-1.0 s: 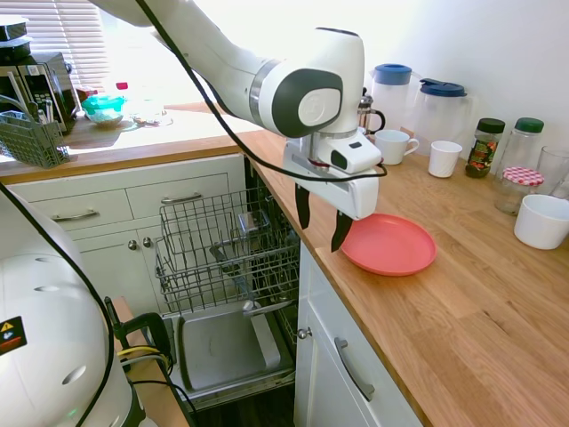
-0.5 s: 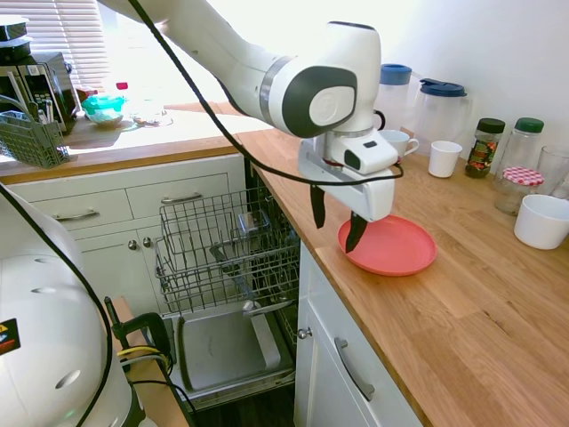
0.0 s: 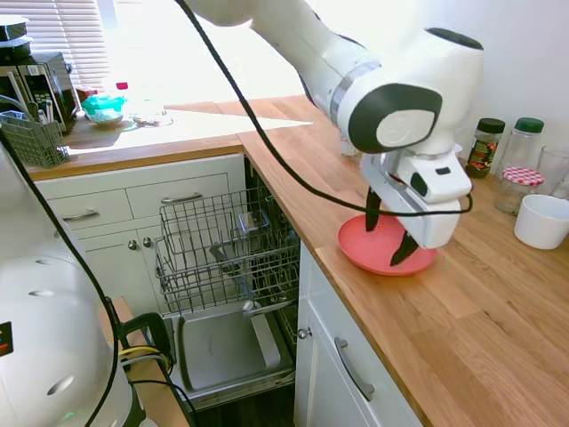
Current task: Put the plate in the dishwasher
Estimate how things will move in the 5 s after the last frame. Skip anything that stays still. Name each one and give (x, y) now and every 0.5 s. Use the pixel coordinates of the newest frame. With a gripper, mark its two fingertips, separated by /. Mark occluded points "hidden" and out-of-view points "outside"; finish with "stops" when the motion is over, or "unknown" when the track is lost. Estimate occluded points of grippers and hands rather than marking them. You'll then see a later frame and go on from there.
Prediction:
red plate: (388, 245) (388, 245) (388, 245) (387, 241) (386, 238) (383, 230) (329, 170) (244, 145) (212, 168) (207, 183) (211, 203)
gripper: (397, 260)/(374, 229) (407, 279)/(388, 244) (407, 278)/(391, 247) (405, 280)/(397, 261) (404, 269)/(403, 267) (409, 255)/(409, 254) (339, 167)/(339, 167) (252, 132)/(252, 132) (205, 151)/(205, 151) (200, 150)/(200, 150) (207, 180)/(207, 180)

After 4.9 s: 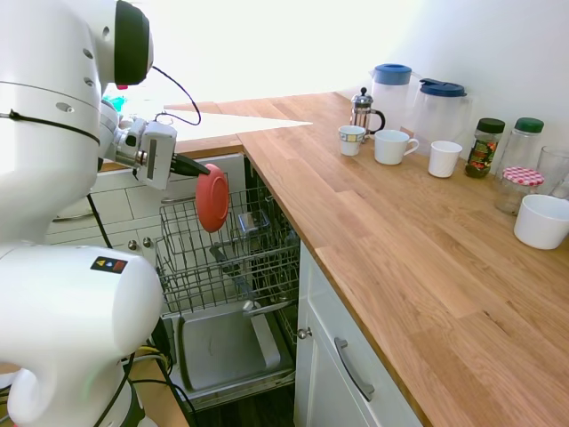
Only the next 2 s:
red plate: (212, 198) (209, 215) (207, 223) (206, 228) (204, 232)
gripper: (208, 175)/(208, 175) (209, 190)/(209, 190) (211, 198)/(211, 198) (210, 211)/(210, 211) (200, 207)/(200, 207)

